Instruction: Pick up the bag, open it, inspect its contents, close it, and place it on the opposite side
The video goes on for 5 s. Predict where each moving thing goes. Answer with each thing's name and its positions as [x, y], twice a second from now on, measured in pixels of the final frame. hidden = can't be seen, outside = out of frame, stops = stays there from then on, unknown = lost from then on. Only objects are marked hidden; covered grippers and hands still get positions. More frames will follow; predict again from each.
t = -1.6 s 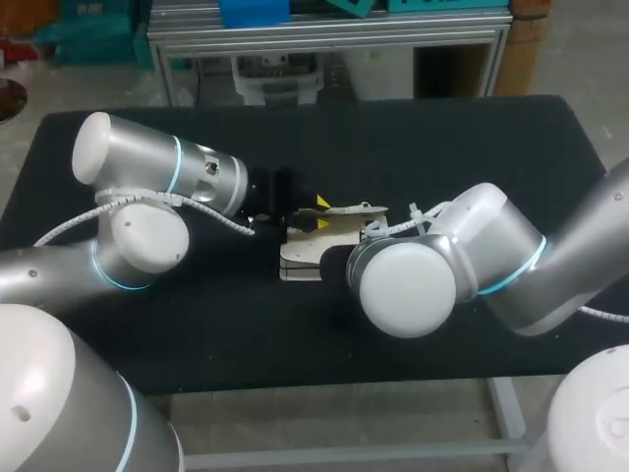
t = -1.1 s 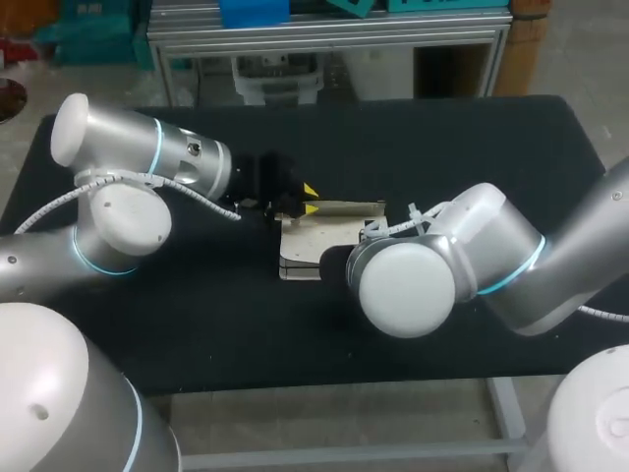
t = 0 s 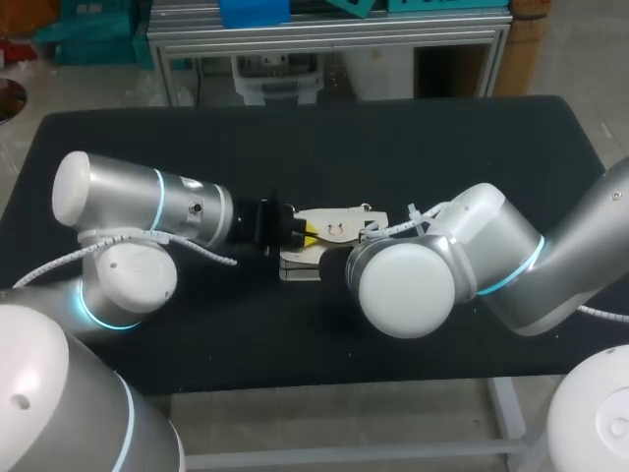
robot's left gripper: [311, 235] [310, 238] [313, 237] [307, 232] [309, 238] [308, 233] [296, 229] [285, 222] [291, 219] [291, 216] [285, 214]
robot's right gripper: [366, 257] [365, 257] [366, 257] [365, 257] [365, 258] [366, 257] [366, 257] [364, 256] [365, 256] [369, 251] [382, 238]

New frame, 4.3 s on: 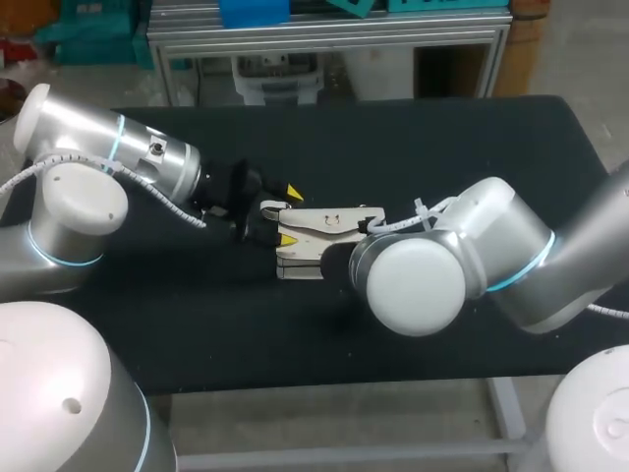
robot's left gripper: [292, 218] [289, 213] [279, 212] [276, 212] [269, 211] [262, 209] [258, 205] [260, 196] [254, 199] [263, 199] [270, 200]
robot's right gripper: [367, 254] [375, 244] [393, 234] [397, 226] [388, 208] [399, 202] [407, 202] [404, 175] [410, 177] [426, 185] [425, 190]

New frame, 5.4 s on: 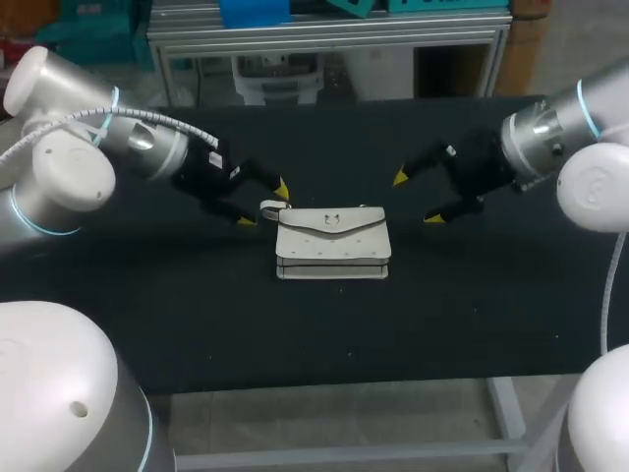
robot's left gripper: [265, 204] [267, 210] [272, 213] [274, 214] [276, 217] [278, 222] [279, 223] [278, 223] [277, 223] [281, 229] [283, 226]
robot's right gripper: [417, 200] [400, 209] [393, 208] [383, 209] [376, 212] [374, 216] [374, 216] [373, 214] [373, 218] [373, 225] [372, 216]

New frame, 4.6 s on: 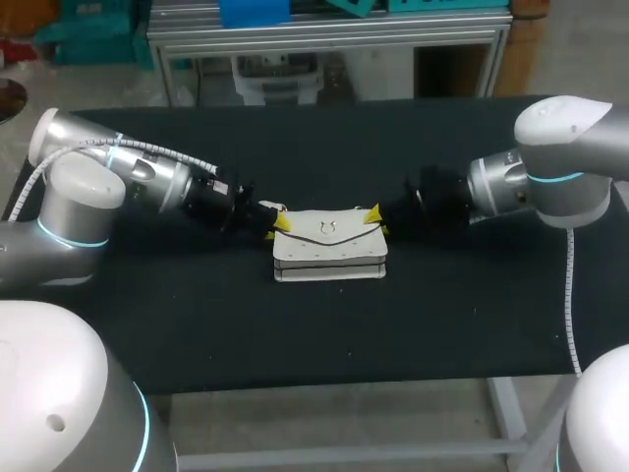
robot's left gripper: [281, 229] [283, 225] [283, 230] [284, 231] [286, 228] [286, 221] [287, 227] [281, 225] [257, 224] [248, 224] [244, 224]
robot's right gripper: [373, 224] [372, 215] [376, 220] [376, 222] [377, 217] [378, 213] [377, 216] [378, 217] [382, 223] [386, 231] [383, 239]

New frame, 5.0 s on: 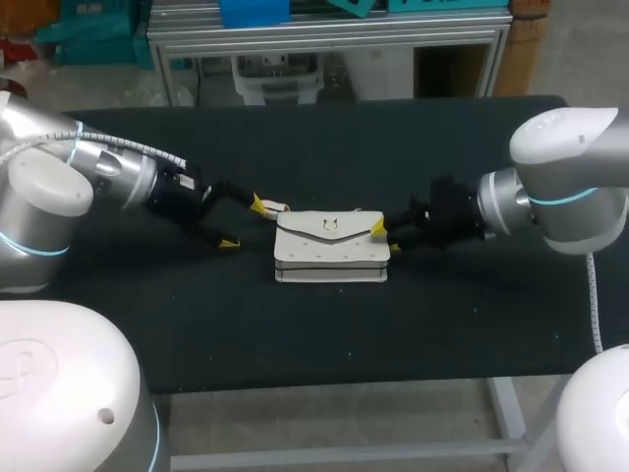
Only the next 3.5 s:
white handbag: [331, 247] [345, 234] [373, 220] [400, 207] [435, 189] [482, 163] [496, 150] [507, 140]
robot's left gripper: [244, 224] [237, 217] [216, 199] [213, 193] [191, 169] [176, 153] [164, 143] [150, 135]
robot's right gripper: [383, 239] [396, 223] [426, 209] [429, 208] [490, 178] [529, 156] [547, 135] [554, 130]

